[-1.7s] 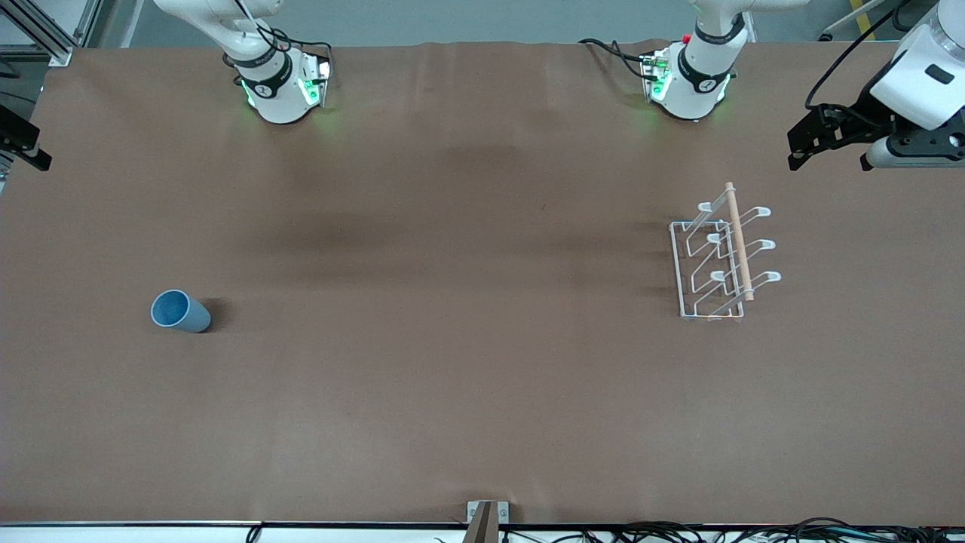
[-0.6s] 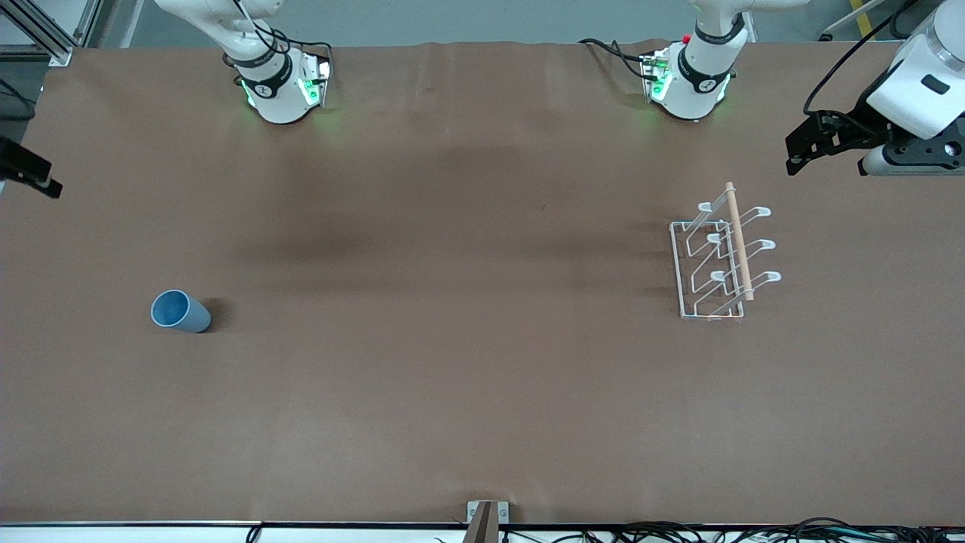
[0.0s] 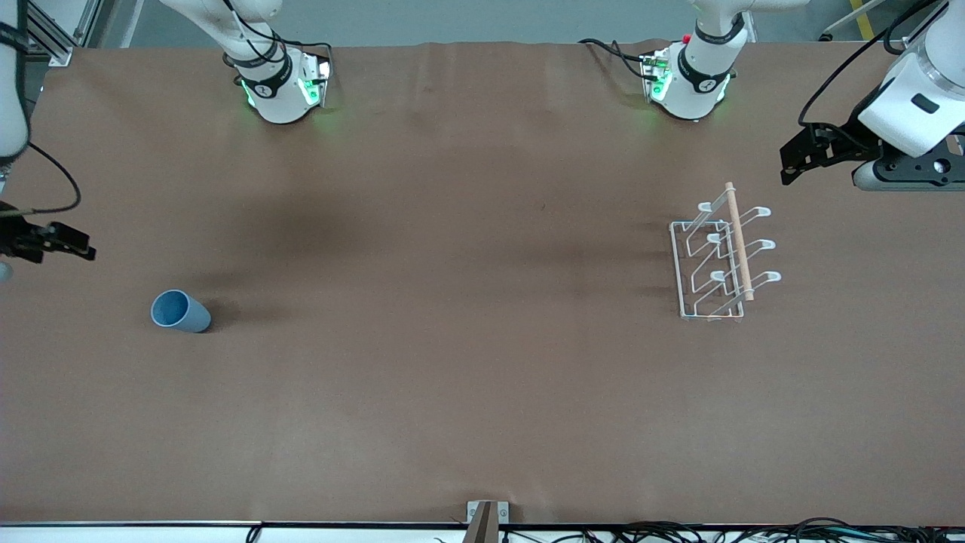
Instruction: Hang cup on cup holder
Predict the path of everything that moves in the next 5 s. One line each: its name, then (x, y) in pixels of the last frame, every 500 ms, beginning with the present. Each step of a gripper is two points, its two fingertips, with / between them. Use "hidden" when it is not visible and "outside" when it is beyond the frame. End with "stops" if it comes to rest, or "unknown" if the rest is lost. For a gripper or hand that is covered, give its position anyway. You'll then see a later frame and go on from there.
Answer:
blue cup: (181, 311) (181, 311) (181, 311) (186, 308) (206, 298) (225, 288) (265, 272) (352, 237) (426, 193) (460, 157) (465, 148)
robot's left gripper: (786, 180)/(850, 180) (781, 181)/(846, 182) (779, 183)/(843, 184) (734, 176)/(788, 185) (705, 177)/(752, 189) (695, 178)/(737, 191) (655, 177)/(695, 194) (571, 135)/(615, 171) (502, 128)/(538, 183) (484, 133)/(509, 192) (471, 116)/(491, 175)
robot's right gripper: (38, 255)/(87, 252) (95, 288)/(135, 286) (125, 309)/(161, 308) (143, 310)/(173, 309) (166, 311)/(169, 311) (168, 305)/(170, 305) (245, 278)/(246, 278) (341, 247)/(342, 246) (422, 201)/(423, 199) (453, 159)/(454, 157) (456, 165)/(457, 163)

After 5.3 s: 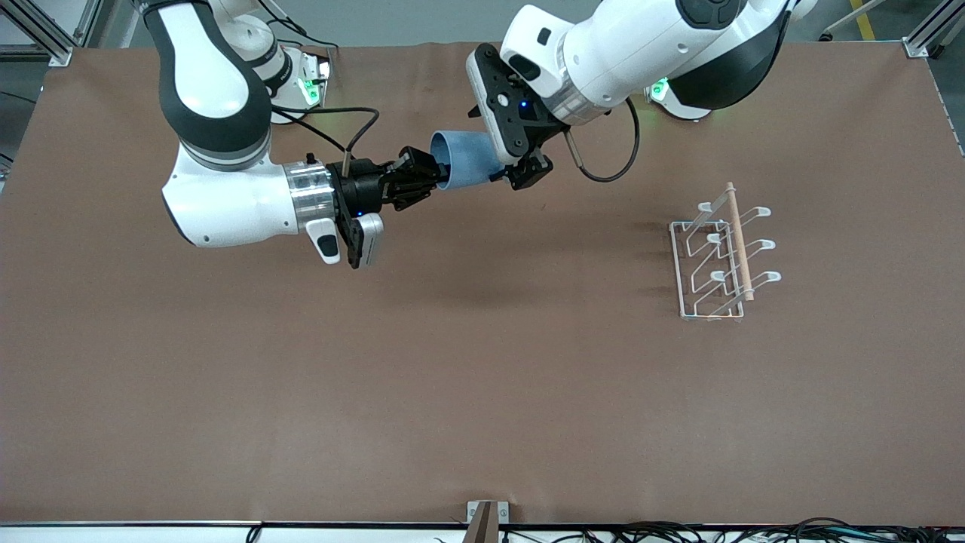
blue cup: (470, 157) (473, 156) (506, 174) (538, 193) (627, 204) (699, 222) (718, 239) (727, 249) (734, 258) (733, 262) (721, 270)
robot's left gripper: (472, 117)/(492, 175) (471, 131)/(487, 182) (477, 145)/(491, 187) (544, 175)/(558, 213) (636, 184)/(651, 220) (714, 205)/(727, 241) (741, 220)/(748, 256) (742, 233)/(746, 270) (759, 243)/(766, 279) (749, 247)/(755, 282) (739, 252)/(746, 284)
robot's right gripper: (461, 172)/(462, 170) (463, 169)/(464, 167) (467, 174)/(468, 172) (406, 226)/(424, 205) (269, 279)/(306, 262) (142, 285)/(191, 275) (31, 256)/(90, 249) outside/(56, 201) (19, 175)/(82, 175) (9, 169)/(72, 172) outside/(58, 167)

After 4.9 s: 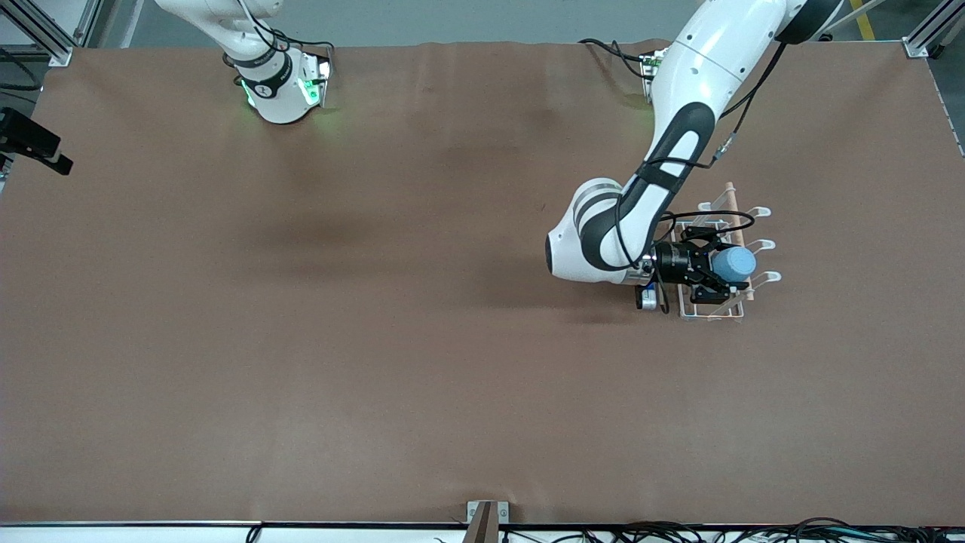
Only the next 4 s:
blue cup: (725, 267) (709, 279) (704, 288) stops
robot's left gripper: (741, 251)/(748, 284) (732, 250)/(742, 288) (732, 248)/(758, 284) (709, 258)/(761, 269) (722, 272)/(790, 270) (734, 233)/(807, 231) (796, 197)/(869, 199) (795, 150)/(865, 148) (794, 149)/(860, 147)

